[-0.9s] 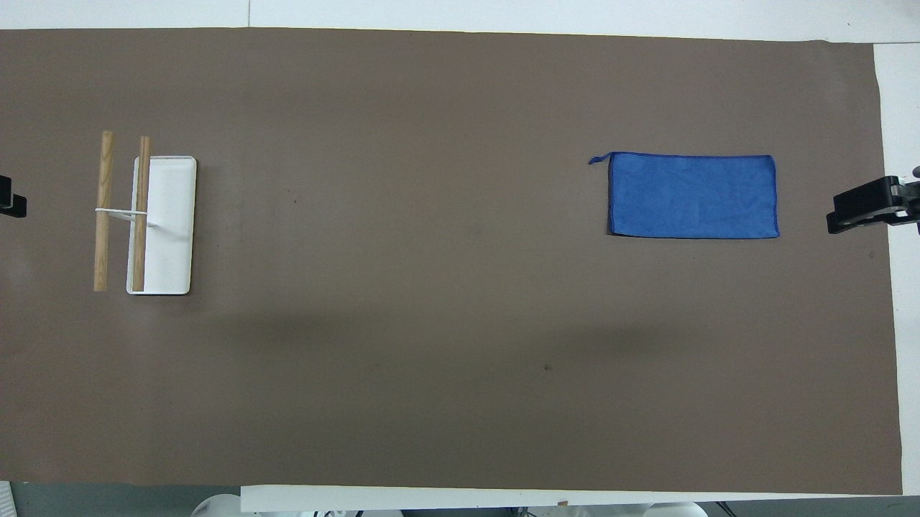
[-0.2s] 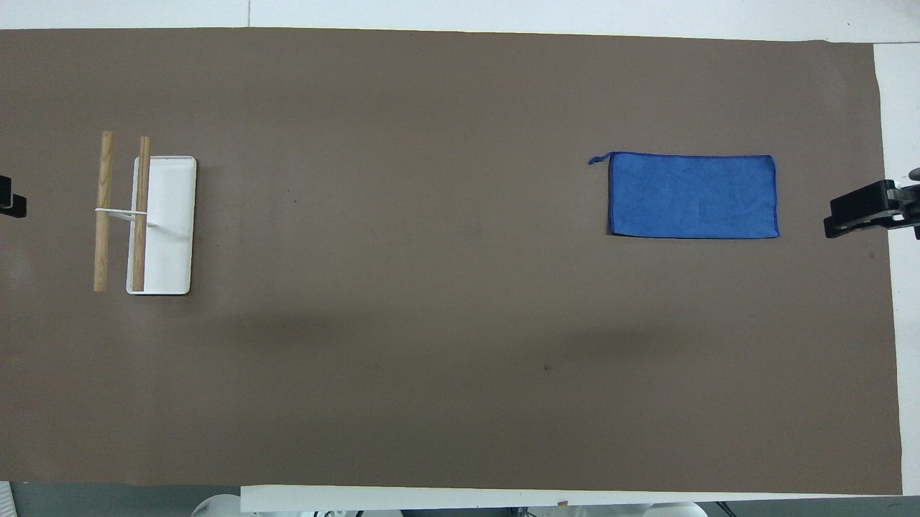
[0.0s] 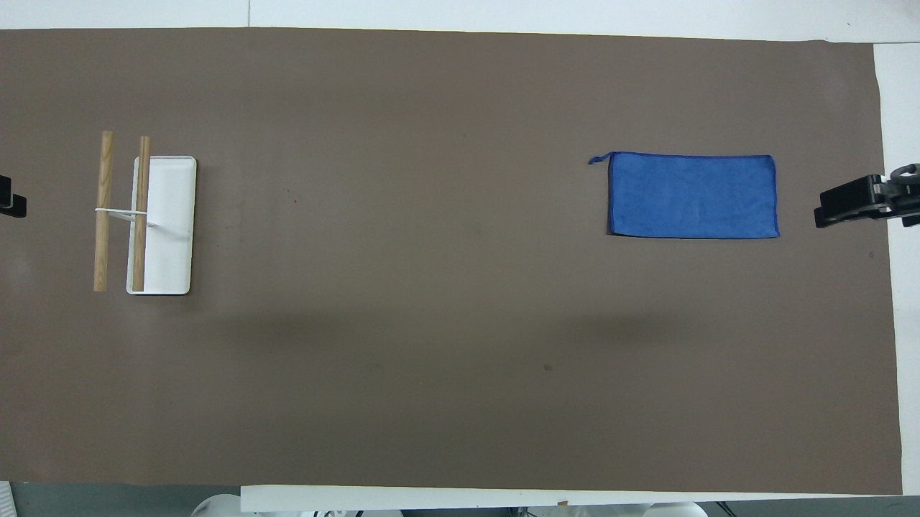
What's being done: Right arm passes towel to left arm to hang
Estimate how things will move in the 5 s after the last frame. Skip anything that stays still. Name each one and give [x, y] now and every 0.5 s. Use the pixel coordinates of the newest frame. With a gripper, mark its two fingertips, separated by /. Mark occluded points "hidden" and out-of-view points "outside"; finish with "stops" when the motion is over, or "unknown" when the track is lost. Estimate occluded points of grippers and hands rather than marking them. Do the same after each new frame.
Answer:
blue towel: [693, 195] [693, 195] [693, 195] [693, 195] [694, 197] [688, 199] [644, 182] [454, 203] [355, 227] [340, 234] [333, 238]
robot's left gripper: [5, 205]/outside [5, 205]/outside [5, 205]/outside [5, 205]/outside [5, 205]/outside [5, 205]/outside [5, 212]/outside [115, 185]/[45, 227] [254, 175]/[222, 236] [302, 195]/[285, 250] [300, 224]/[299, 228]
robot's right gripper: [904, 220]/[822, 220] [799, 181]/[735, 183] [740, 213]/[689, 215] [728, 218]/[682, 221] [716, 217]/[682, 219] [702, 219]/[698, 219] [665, 187]/[661, 187] [462, 192]/[458, 189] [361, 216]/[358, 212] [346, 223]/[343, 218] [345, 221]/[342, 216]

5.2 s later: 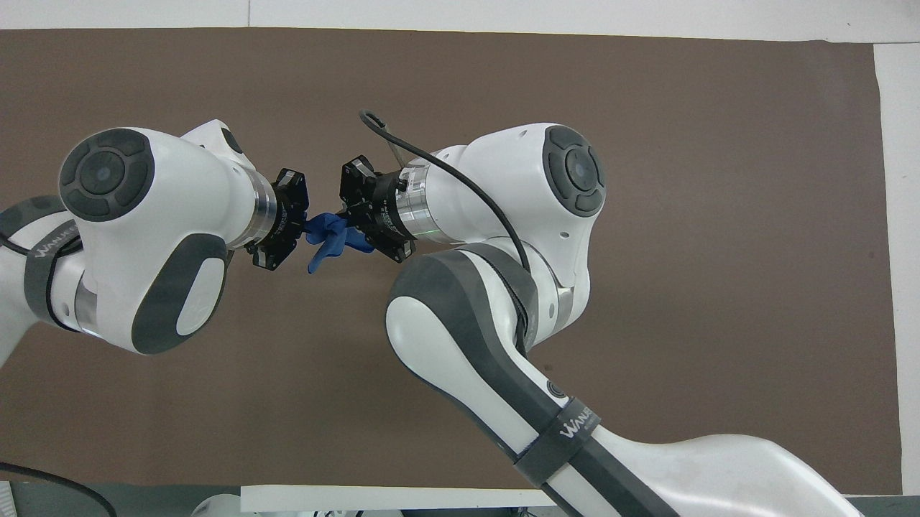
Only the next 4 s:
blue towel: [333, 238] [340, 237] [312, 207] [169, 188] [124, 204] [123, 211] [138, 210] stops
robot's left gripper: [299, 225]/[299, 226] [297, 223]/[297, 225] [260, 180]/[260, 181] [85, 145]/[84, 147] [15, 189]/[14, 190] outside [7, 171]/outside outside outside
robot's right gripper: [345, 221]/[342, 216] [350, 227]/[338, 209] [477, 192]/[423, 162] [751, 150]/[682, 143] outside/[857, 222] outside/[859, 237] outside/[851, 239] stops

